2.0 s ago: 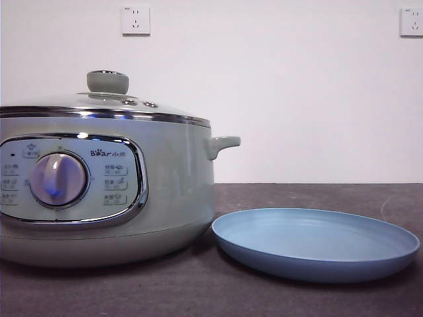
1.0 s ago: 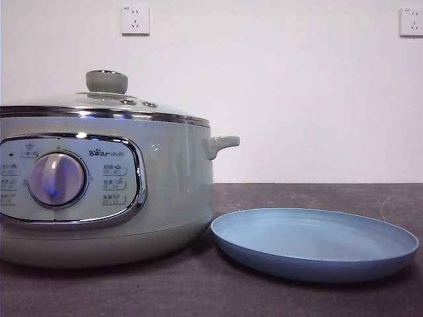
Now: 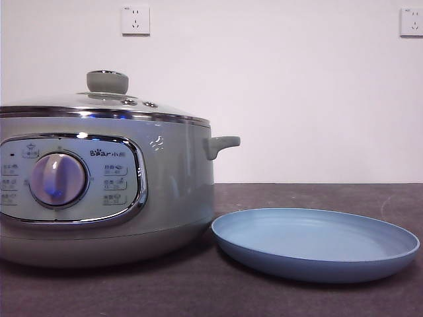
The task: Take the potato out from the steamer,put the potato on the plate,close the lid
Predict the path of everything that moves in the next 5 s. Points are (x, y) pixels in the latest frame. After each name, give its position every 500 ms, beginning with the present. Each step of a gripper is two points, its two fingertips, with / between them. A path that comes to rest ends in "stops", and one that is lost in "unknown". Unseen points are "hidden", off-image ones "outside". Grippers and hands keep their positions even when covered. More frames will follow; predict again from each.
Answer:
glass steamer lid with knob: (104, 104) (104, 104) (104, 104) (104, 104) (104, 104) (104, 104) (104, 104) (103, 104) (100, 79) (110, 19) hidden
left gripper: outside outside outside outside (75, 28)/(119, 0) (81, 55)/(128, 31) (85, 86)/(132, 76) (94, 92)/(130, 89) (93, 60)/(126, 61) outside outside

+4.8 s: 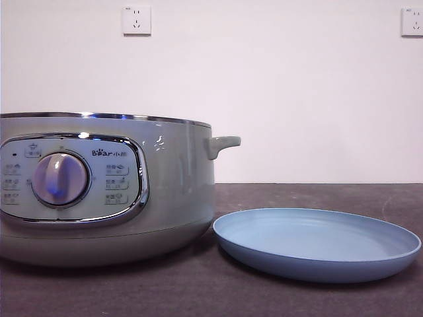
brown potato: hidden hidden hidden hidden hidden (123, 52) hidden (338, 1) (340, 131) (333, 192) (331, 228)
right gripper: outside outside outside (107, 125)/(139, 130) (91, 143)/(118, 145) (105, 48)/(127, 49) outside outside (314, 147)/(345, 146) (305, 185)/(336, 181) (299, 224)/(336, 219)

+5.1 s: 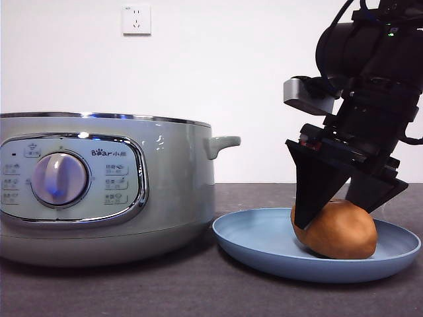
glass steamer lid with knob: hidden hidden (103, 50) (103, 72) (104, 100) (104, 104) stops
left gripper: outside outside (98, 26)/(132, 25) (98, 53)/(132, 52) (98, 88)/(132, 86) (97, 92)/(131, 90) (94, 93)/(131, 90) (91, 87)/(138, 81) outside outside outside
right gripper: (299, 227)/(341, 221) (307, 79)/(347, 89) outside outside outside outside outside outside outside outside outside

